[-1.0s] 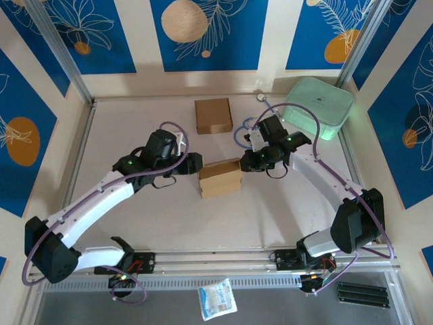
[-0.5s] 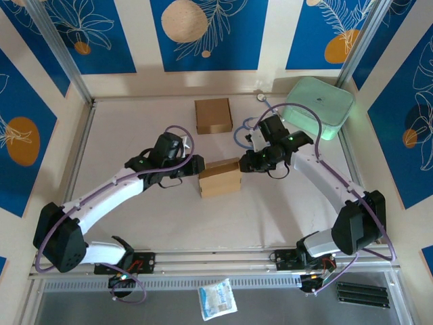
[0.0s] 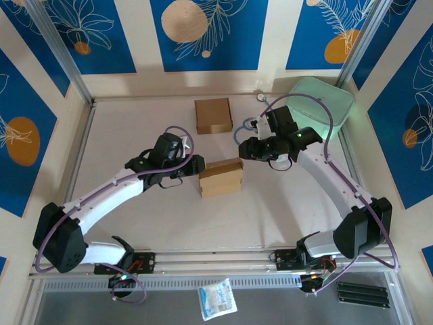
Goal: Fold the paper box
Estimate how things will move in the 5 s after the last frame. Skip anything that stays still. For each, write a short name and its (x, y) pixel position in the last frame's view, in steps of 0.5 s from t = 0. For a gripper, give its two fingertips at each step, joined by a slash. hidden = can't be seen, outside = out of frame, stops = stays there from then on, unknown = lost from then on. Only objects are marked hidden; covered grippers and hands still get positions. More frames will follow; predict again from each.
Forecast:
brown cardboard box: (221, 178) (221, 178) (221, 180) (223, 186) (224, 199) (224, 206) (222, 188) (220, 169) (219, 158) stops
robot's left gripper: (195, 166)/(203, 164) (195, 172)/(203, 170) (197, 175)/(205, 173) (197, 188)/(208, 187) (191, 203)/(209, 202) (205, 204)/(215, 203) (196, 159)/(206, 157) (196, 155)/(209, 152) (189, 153)/(208, 150) (164, 146)/(187, 151) (131, 166)/(157, 169)
robot's right gripper: (241, 154)/(248, 155) (240, 163)/(246, 164) (237, 165)/(244, 166) (245, 188)/(252, 188) (242, 200)/(258, 203) (238, 204)/(246, 205) (226, 159)/(234, 160) (221, 153)/(236, 154) (220, 140)/(241, 141) (263, 141)/(288, 141) (282, 168)/(305, 172)

